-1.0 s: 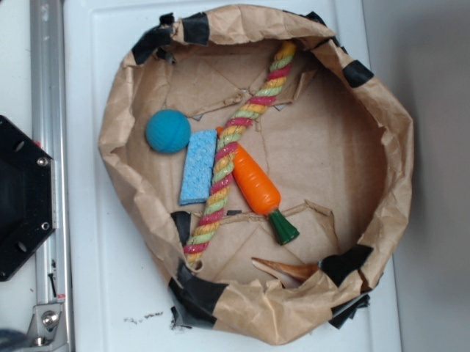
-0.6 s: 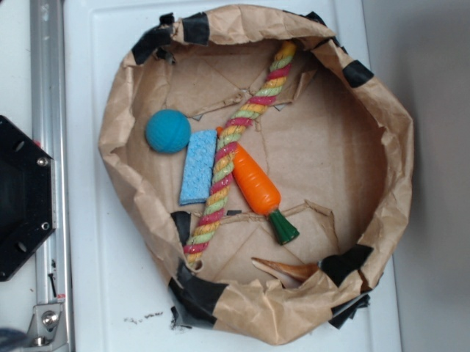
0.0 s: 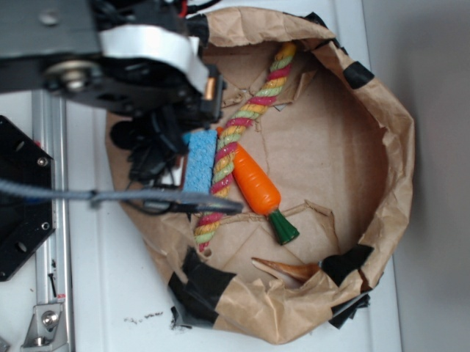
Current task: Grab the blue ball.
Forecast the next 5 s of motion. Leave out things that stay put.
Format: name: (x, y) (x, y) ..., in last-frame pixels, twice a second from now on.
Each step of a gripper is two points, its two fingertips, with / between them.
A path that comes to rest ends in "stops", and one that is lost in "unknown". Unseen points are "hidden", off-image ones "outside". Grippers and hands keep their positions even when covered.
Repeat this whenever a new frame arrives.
blue ball: (167, 131) (168, 132) (168, 133) (169, 134) (179, 133) hidden (179, 133) hidden hidden hidden hidden
blue sponge: (198, 166) (198, 167) (197, 169) (203, 163) (214, 157) stops
robot's right gripper: (189, 70)/(183, 150) (208, 81)/(204, 147) (203, 98)/(194, 150) (202, 96)/(201, 131) (250, 107)/(252, 127) (264, 118)/(269, 139) (245, 107)/(245, 148) (214, 109)/(208, 175) (202, 118)/(195, 183) (195, 112)/(188, 176) (193, 78)/(192, 140)

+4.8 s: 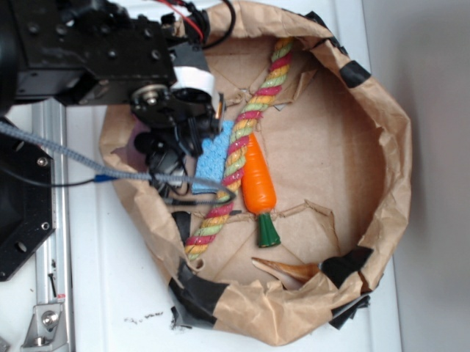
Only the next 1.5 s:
robot's right gripper: (191, 94)/(186, 157) (198, 76)/(200, 123) (195, 91)/(198, 125) (250, 106)/(254, 145)

